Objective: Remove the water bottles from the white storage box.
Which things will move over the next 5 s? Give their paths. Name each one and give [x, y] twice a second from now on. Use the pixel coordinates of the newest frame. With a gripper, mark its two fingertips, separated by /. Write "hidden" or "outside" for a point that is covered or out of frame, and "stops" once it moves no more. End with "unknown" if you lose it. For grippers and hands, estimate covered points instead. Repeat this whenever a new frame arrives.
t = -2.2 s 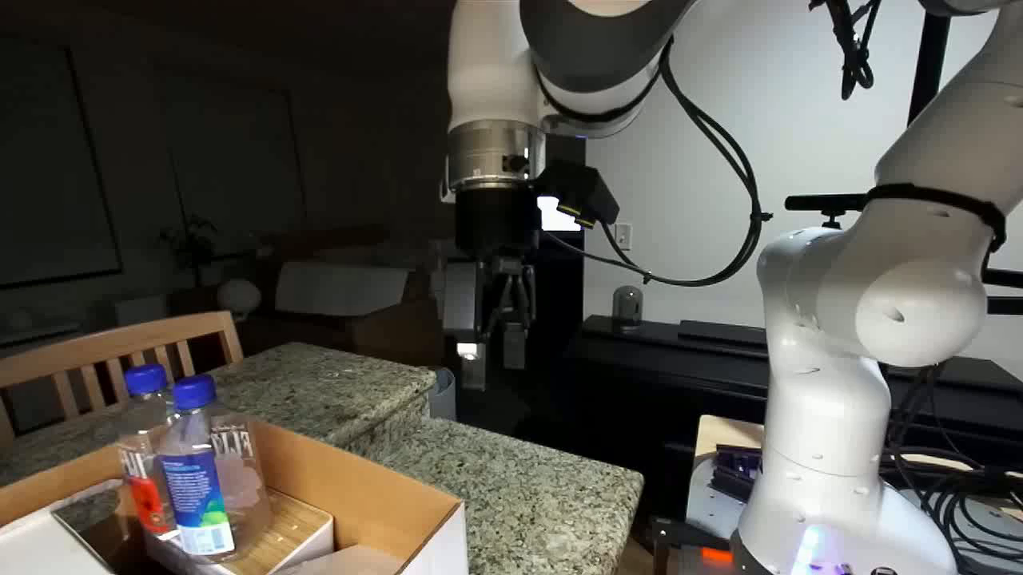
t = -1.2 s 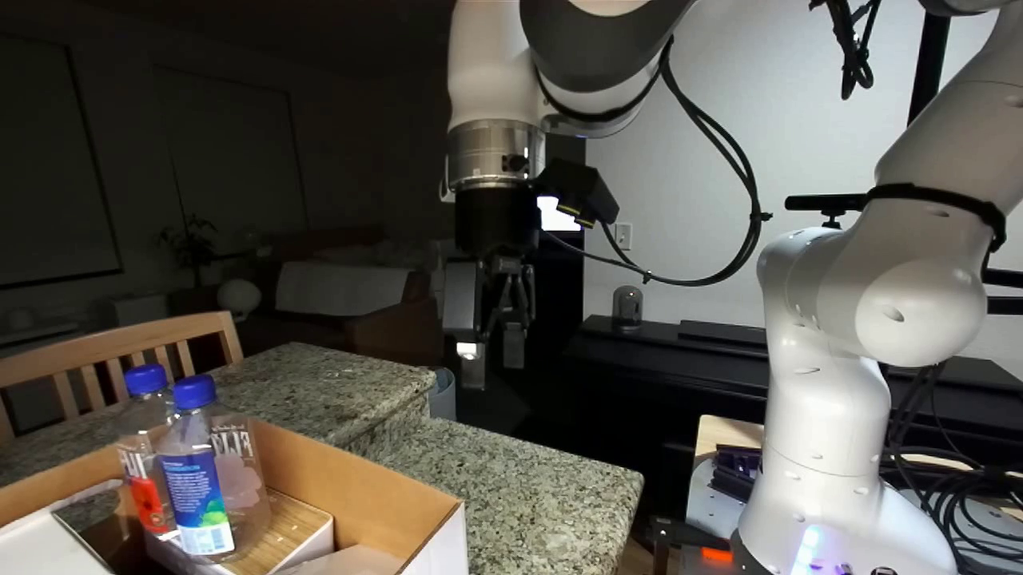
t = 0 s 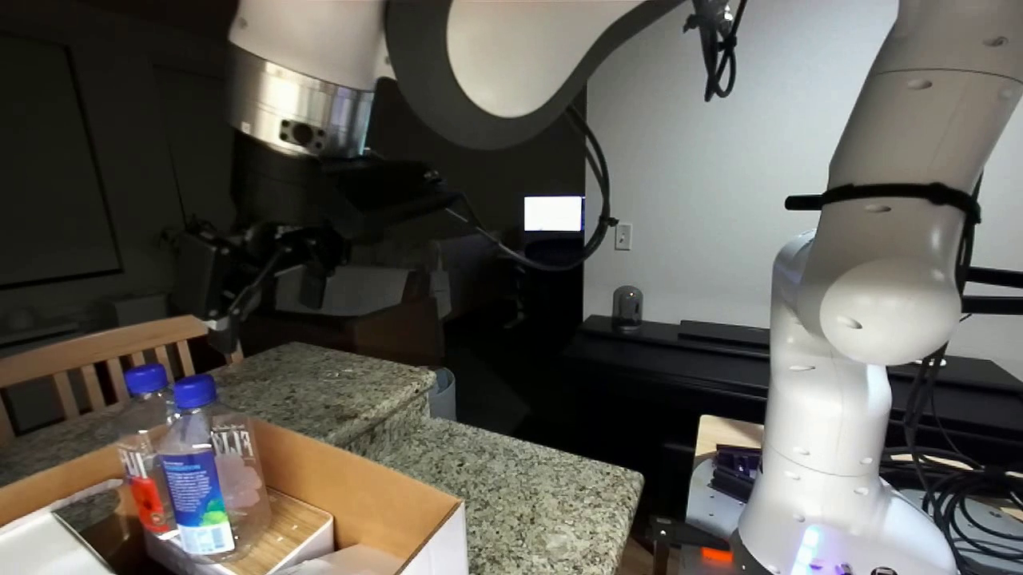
robot gripper: [221, 351]/[310, 307] [192, 392]/[278, 346] [164, 432]/[246, 386] [170, 431]/[238, 393] [177, 426]/[237, 393] [163, 430]/[243, 386] [192, 423]/[225, 405] [188, 421]/[214, 409] [161, 416]/[229, 384] [153, 408]/[223, 377] [168, 396]/[212, 378]

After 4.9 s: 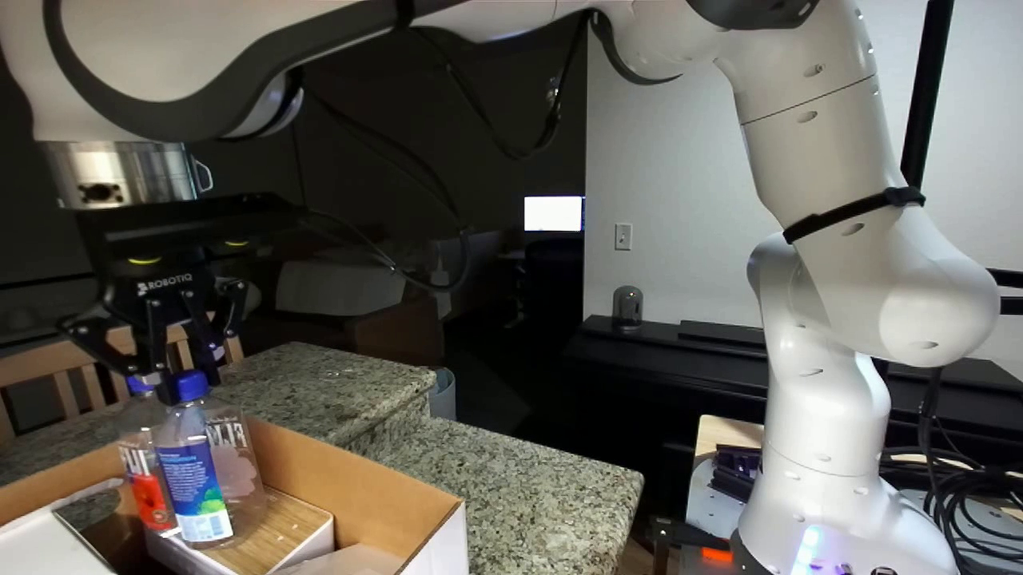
water bottle with blue label: [206, 463] [189, 415] [229, 383] [284, 355] [340, 326] [336, 339] [324, 352] [310, 348] [295, 348] [297, 364] [296, 383]
robot gripper: [169, 404]/[214, 385] [156, 347]/[201, 334] [202, 318]/[241, 308] [262, 295]/[295, 288] [323, 273]/[349, 268] [319, 288]/[345, 283] [306, 303]/[333, 298] [293, 300]/[320, 295] [279, 304]/[306, 299] [279, 323]/[306, 318] [273, 343]/[308, 336]

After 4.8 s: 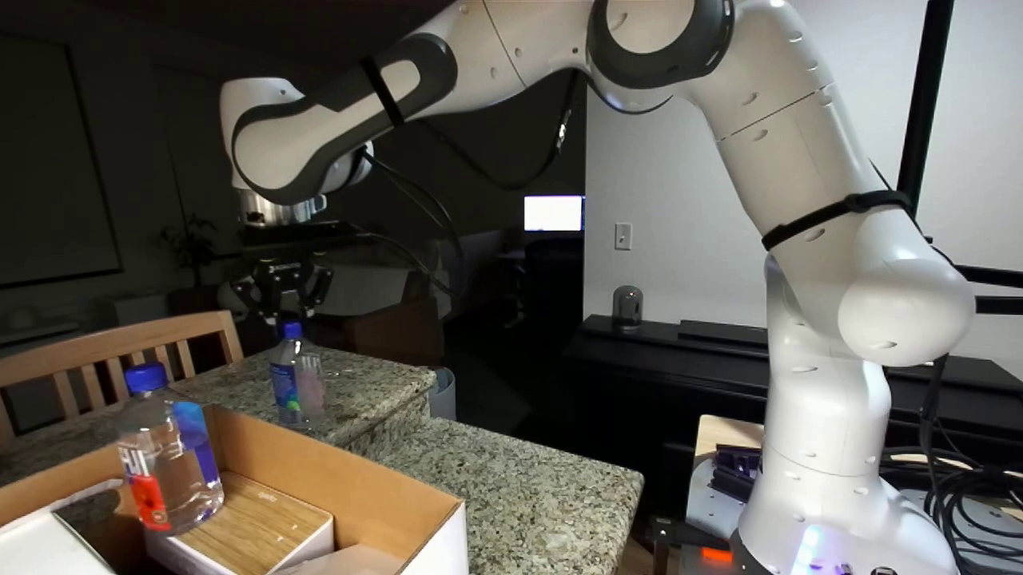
robot gripper: [278, 339]/[305, 334] [265, 349]/[313, 340] [240, 335]/[315, 328] [212, 317]/[294, 302] [150, 298]/[263, 281] [115, 350]/[229, 322] [127, 417]/[216, 380] [134, 406]/[176, 388] [126, 402]/[184, 380] [113, 402]/[184, 376] [123, 398]/[171, 377]

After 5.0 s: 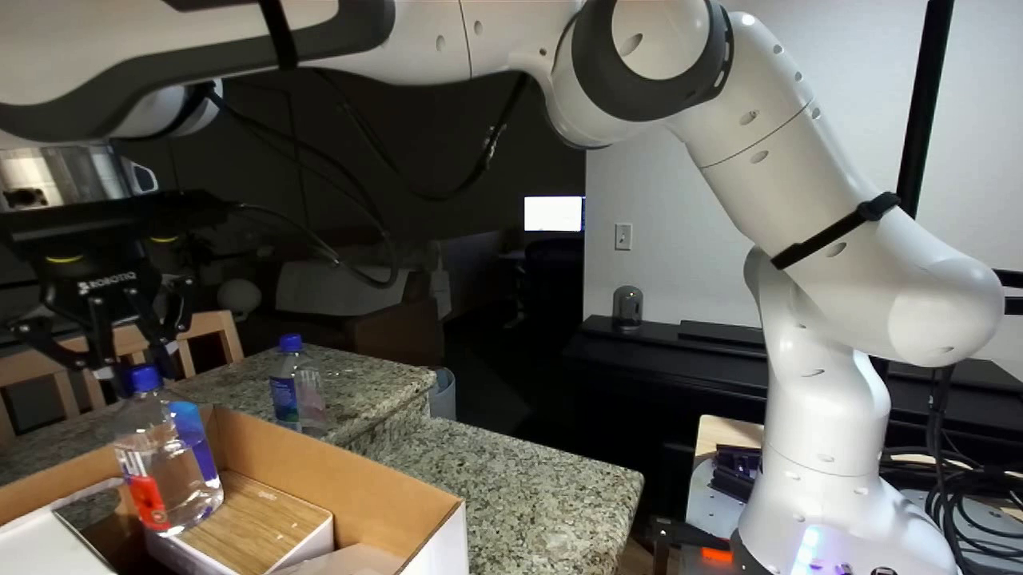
water bottle with red flower label: [165, 455] [159, 409] [203, 287] [277, 289] [350, 291] [363, 333] [363, 361] [369, 388] [403, 454] [421, 490] [422, 490]
robot gripper: [123, 398]/[171, 377] [111, 347]/[155, 335] [177, 228]/[211, 227] [254, 239]/[282, 237] [331, 249]/[353, 248] [345, 291]/[369, 288] [344, 320]/[371, 317] [336, 322]/[369, 319] [321, 310]/[371, 307] [313, 298]/[372, 296] [308, 299]/[370, 296]

